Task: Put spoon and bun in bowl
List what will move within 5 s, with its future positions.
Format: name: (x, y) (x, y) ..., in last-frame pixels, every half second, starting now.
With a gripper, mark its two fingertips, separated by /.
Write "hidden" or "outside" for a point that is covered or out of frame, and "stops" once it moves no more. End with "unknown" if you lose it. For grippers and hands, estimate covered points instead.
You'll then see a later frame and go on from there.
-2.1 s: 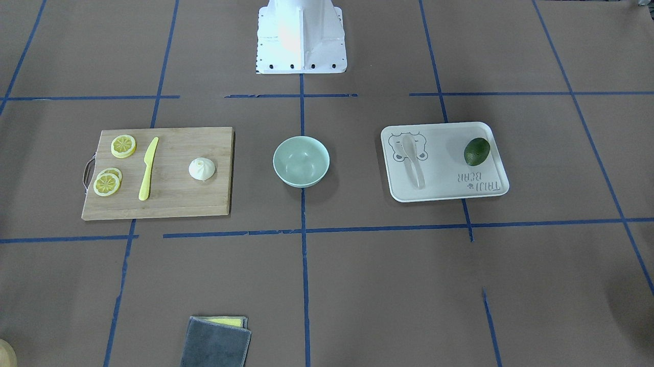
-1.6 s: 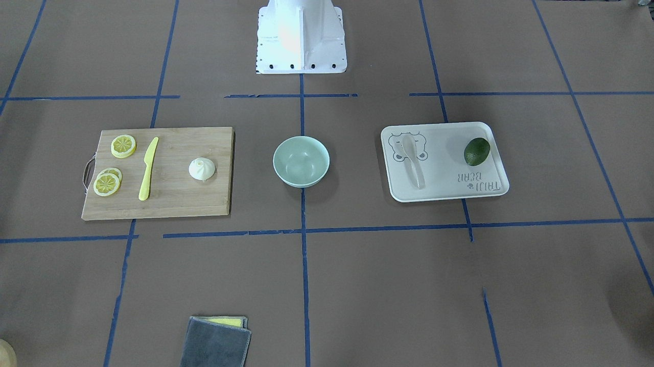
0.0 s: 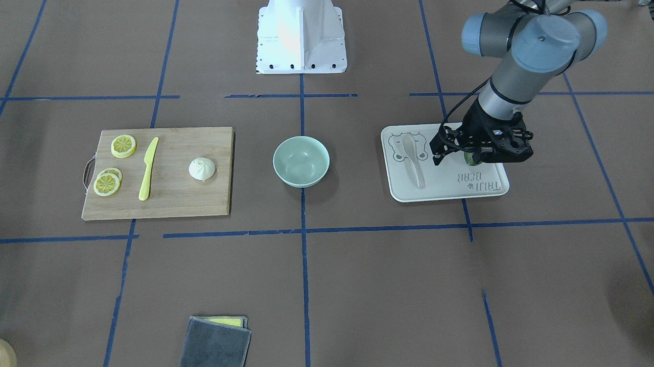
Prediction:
white spoon: (413, 160) (413, 160) (413, 160) (413, 160) (414, 160) (416, 160) (419, 160) (403, 160) (368, 159) (333, 159) (327, 160)
robot's left gripper: (475, 161)/(438, 162) (441, 166)/(408, 169) (431, 169)/(402, 172) (430, 169)/(403, 172) (427, 169)/(405, 172) (419, 170)/(413, 171) (421, 166)/(415, 167) (416, 174)/(410, 175) (376, 173)/(370, 175) (340, 171)/(335, 173) (331, 173)/(325, 175)
robot's right gripper: outside outside outside outside (18, 176)/outside (27, 176)/outside (76, 177)/(35, 179) (152, 173)/(113, 174) (198, 165)/(161, 166) (214, 160)/(179, 161) (216, 164)/(185, 165)

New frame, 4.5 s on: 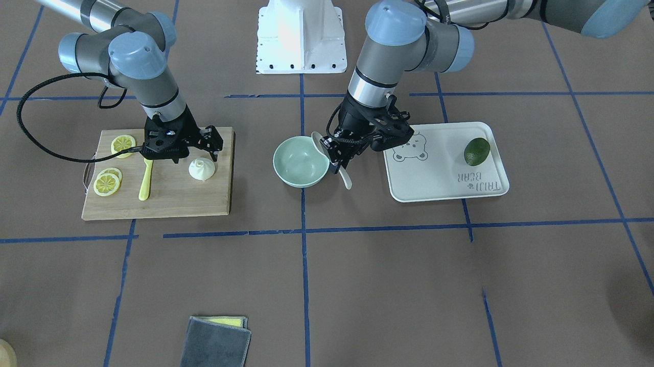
white spoon: (331, 159) (326, 160) (322, 161) (317, 162) (311, 168) stops
white bun: (202, 168) (203, 170) (203, 171) (203, 173) (205, 172) (223, 167) (260, 158) (290, 151) (291, 153) (293, 155) (297, 156)
robot's left gripper: (339, 171)/(334, 173) (330, 173)/(325, 175) (329, 173)/(323, 175) (326, 174)/(320, 176) (328, 166)/(309, 171) (357, 162)/(324, 169) (428, 170)/(388, 175) (526, 182)/(478, 184) (651, 182)/(591, 180) outside/(644, 171) outside
robot's right gripper: (215, 160)/(179, 162) (215, 164)/(186, 166) (200, 171)/(194, 172) (207, 169)/(202, 169) (207, 167)/(204, 167) (222, 162)/(218, 162) (265, 145)/(261, 146) (296, 146)/(292, 147) (309, 149)/(305, 149) (327, 144)/(296, 150) (330, 138)/(292, 145)

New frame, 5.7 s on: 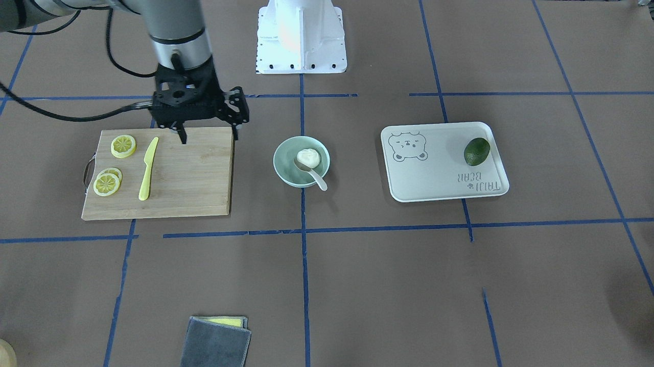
robot's right gripper: (234, 138)/(187, 142) (88, 140)/(32, 150) outside outside outside outside outside outside stops

